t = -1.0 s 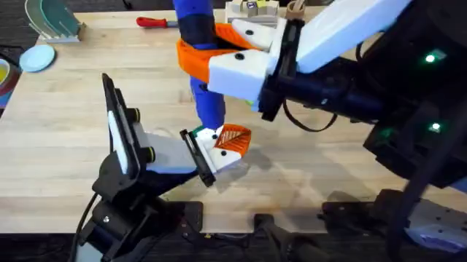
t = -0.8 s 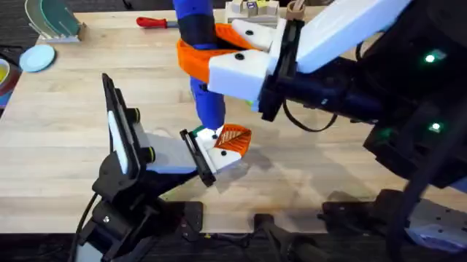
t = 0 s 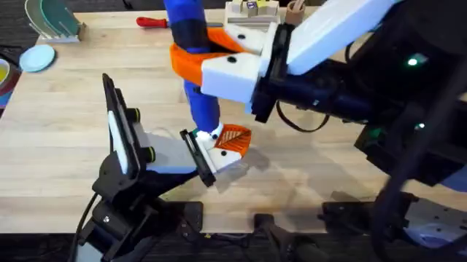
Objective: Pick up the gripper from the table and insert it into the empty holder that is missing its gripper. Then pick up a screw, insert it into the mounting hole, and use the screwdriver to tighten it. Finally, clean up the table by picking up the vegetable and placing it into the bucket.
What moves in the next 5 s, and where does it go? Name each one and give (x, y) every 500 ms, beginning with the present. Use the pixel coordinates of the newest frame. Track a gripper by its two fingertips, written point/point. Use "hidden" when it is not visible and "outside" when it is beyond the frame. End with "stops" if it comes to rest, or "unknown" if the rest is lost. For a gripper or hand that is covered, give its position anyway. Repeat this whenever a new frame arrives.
blue electric screwdriver: (194, 55) (203, 55) (208, 55) (205, 59) (207, 62) (207, 65) (213, 54) (261, 35) (333, 18) hidden hidden
right gripper: (171, 46)/(187, 31) (183, 51)/(199, 31) (189, 55)/(206, 32) (185, 54)/(202, 33) (187, 58)/(204, 36) (188, 63)/(204, 40) (194, 49)/(214, 24) (242, 28)/(261, 8) (315, 10)/(328, 0) (307, 58)/(316, 45) (300, 91)/(310, 66)

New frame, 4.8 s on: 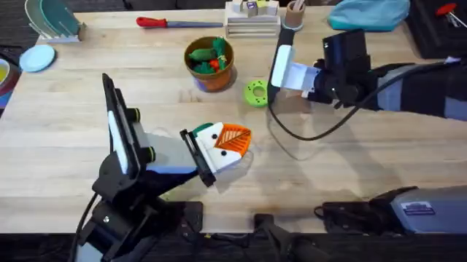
dark green toy cucumber: (200, 134) (200, 134) (200, 134) (200, 134) hidden (200, 134) (200, 134) (202, 131) (205, 98) (206, 62) (204, 64)
left gripper: (250, 130)/(252, 132) (250, 130)/(252, 132) (239, 112)/(263, 149) (190, 100)/(231, 123) (184, 114)/(220, 135) (189, 122)/(220, 143) (190, 123)/(220, 143) (199, 124)/(210, 132) (200, 91)/(213, 97) (199, 55)/(214, 60) (188, 53)/(224, 57)
right gripper: (301, 87)/(308, 72) (299, 97)/(312, 56) (283, 94)/(306, 51) (284, 73)/(318, 41) (283, 71)/(321, 40) (283, 71)/(321, 40) (283, 71)/(321, 40) (284, 74)/(321, 41) (284, 73)/(321, 41) (285, 72)/(323, 41) (279, 63)/(324, 39)

